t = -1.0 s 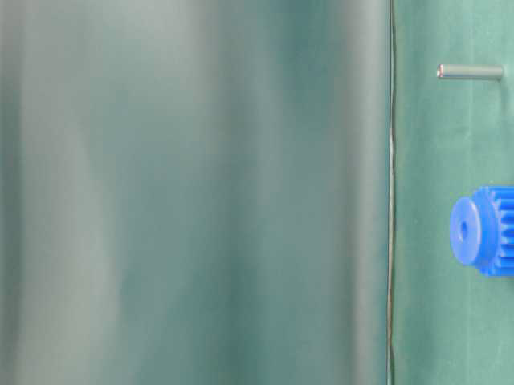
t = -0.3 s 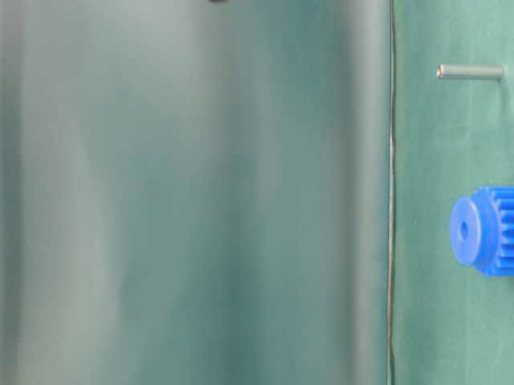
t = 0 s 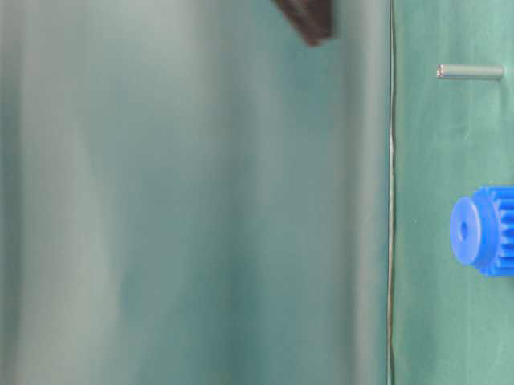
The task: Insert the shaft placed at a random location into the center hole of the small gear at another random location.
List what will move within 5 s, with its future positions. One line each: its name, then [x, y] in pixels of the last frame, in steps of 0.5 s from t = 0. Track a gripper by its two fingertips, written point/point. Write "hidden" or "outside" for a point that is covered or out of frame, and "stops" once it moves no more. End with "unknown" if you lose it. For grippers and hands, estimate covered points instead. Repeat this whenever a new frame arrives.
silver metal shaft: [470, 72] [470, 72] [470, 72] [470, 72] [417, 73] [416, 122] [415, 171] [415, 216] [421, 236] [434, 235] [431, 236]
black robot gripper: [329, 37]/[313, 43] [432, 79]/[408, 76] [447, 85]/[427, 81] [442, 85]/[434, 84] [386, 85]/[381, 83] [384, 135]/[379, 133] [382, 186]/[377, 183] [380, 231]/[376, 229] [385, 251]/[381, 249] [399, 252]/[395, 249] [396, 254]/[392, 251]

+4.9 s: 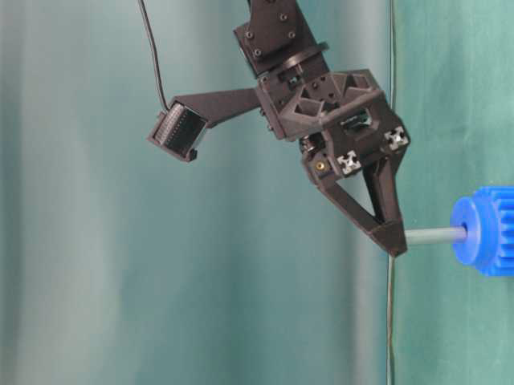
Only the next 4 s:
silver metal shaft: [434, 236] [421, 236] [428, 234] [464, 230] [476, 229] [481, 228] [487, 227] stops
black robot gripper: [399, 254]/[395, 251] [385, 252]/[381, 249] [393, 250]/[389, 248] [431, 246]/[427, 243] [443, 248]/[432, 241] [449, 252]/[428, 240] [454, 256]/[425, 239] [366, 256]/[355, 250] [327, 186]/[319, 181]

